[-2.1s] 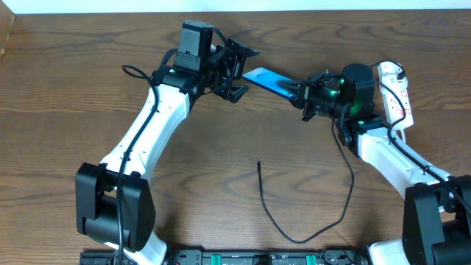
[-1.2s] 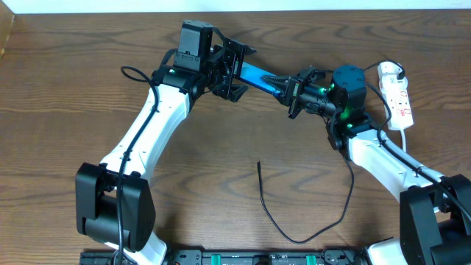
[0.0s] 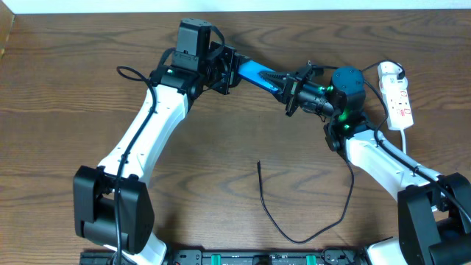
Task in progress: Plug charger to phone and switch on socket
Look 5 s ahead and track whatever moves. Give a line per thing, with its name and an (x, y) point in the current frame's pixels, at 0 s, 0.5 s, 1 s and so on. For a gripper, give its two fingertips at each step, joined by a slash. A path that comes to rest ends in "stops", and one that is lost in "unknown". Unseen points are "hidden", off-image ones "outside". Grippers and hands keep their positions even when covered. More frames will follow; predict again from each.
blue-screen smartphone: (257, 74) (257, 74) (250, 72) (235, 68) (214, 78) (201, 87) (190, 87) stops
robot's left gripper: (248, 68)/(250, 60) (248, 64)/(249, 62) (248, 66)/(248, 65) (228, 60)/(229, 58) (204, 58)/(205, 57) (209, 70)/(210, 69) (192, 66)/(192, 65) stops
robot's right gripper: (259, 74)/(258, 74) (259, 74)/(259, 74) (261, 63)/(256, 80) (265, 54)/(255, 88) (272, 64)/(271, 83) (265, 77)/(272, 91) (257, 95)/(283, 103) (258, 143)/(293, 144) (246, 162)/(280, 161) (243, 173)/(275, 171) (248, 172)/(271, 171)

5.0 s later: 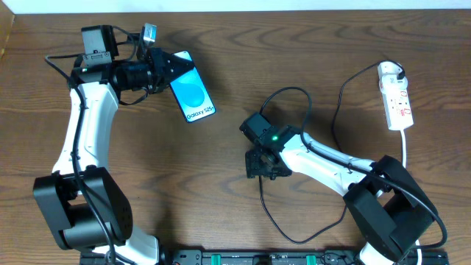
blue-screen smartphone: (190, 87) (190, 87) (190, 87) (190, 87) (190, 87) (190, 87) (177, 74) (170, 64) (176, 59) (181, 58) (181, 58)
black charging cable: (352, 184) (352, 184) (352, 184) (352, 185) (352, 185) (352, 185) (332, 170) (320, 162) (312, 158) (308, 156) (307, 155)
robot's left gripper: (192, 66)/(192, 65) (192, 66)/(192, 65) (192, 66)/(192, 65) (192, 66)/(192, 65) (192, 66)/(192, 65) (192, 66)/(192, 65) (176, 51)/(177, 50) (174, 38)/(174, 37) (181, 33)/(181, 33) (186, 33)/(186, 33) (186, 33)/(186, 33)
robot's right gripper: (248, 172)/(271, 171) (245, 174)/(266, 172) (251, 172)/(261, 171) (256, 172)/(256, 172) (257, 180)/(257, 180) (247, 180)/(247, 180) (212, 135)/(212, 135) (202, 127)/(202, 127) (200, 116)/(200, 116) (200, 113)/(200, 113) (199, 110)/(199, 110)

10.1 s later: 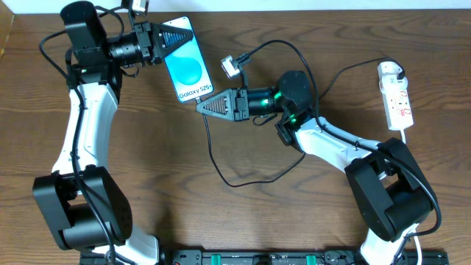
blue-screen smartphone: (185, 60) (176, 63) (179, 64) (206, 78) (241, 116) (251, 134) (250, 137) (248, 139) (246, 140) (244, 141) (242, 141)
black charging cable: (304, 155) (300, 155) (301, 155) (308, 158) (332, 172) (340, 180) stops
robot's left gripper: (194, 36)/(194, 36) (183, 38)/(183, 38) (182, 38)/(182, 38) (220, 56)/(220, 55) (253, 100)/(254, 100) (258, 124)/(259, 124) (257, 126)/(259, 125) (256, 127)/(261, 125) (251, 129)/(269, 121) (244, 131)/(265, 120) (236, 131)/(259, 120)
robot's right gripper: (196, 106)/(196, 106) (214, 87)/(212, 88) (264, 92)/(280, 110) (314, 79)/(342, 95) stops

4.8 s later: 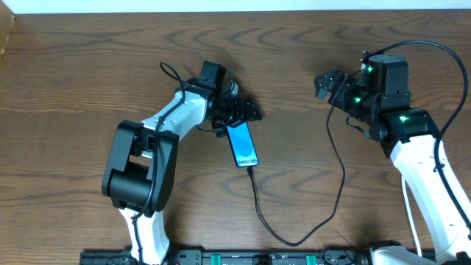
robot's left gripper: (237, 132)/(260, 120) (228, 131)/(252, 120) (219, 131)/(245, 121) (170, 101)/(206, 92) (153, 106)/(191, 96) (157, 105)/(195, 96) stops
robot's right gripper: (316, 79)/(346, 95) (316, 79)/(346, 95) (316, 79)/(346, 95) (317, 79)/(347, 95) (317, 80)/(347, 96) (317, 83)/(347, 97) (383, 62)/(422, 78) (415, 59)/(449, 73) (378, 82)/(402, 93) (373, 83)/(399, 90) (372, 81)/(399, 89)

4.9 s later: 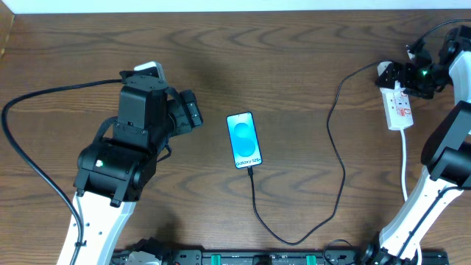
robot's right gripper: (372, 82)/(399, 89) (370, 82)/(397, 89) (371, 81)/(398, 88) (377, 74)/(405, 82) (376, 79)/(404, 88) (373, 86)/(401, 94) (371, 85)/(398, 93) (371, 83)/(397, 94) (397, 73)/(431, 91) (427, 57)/(469, 77) (427, 58)/(469, 77)

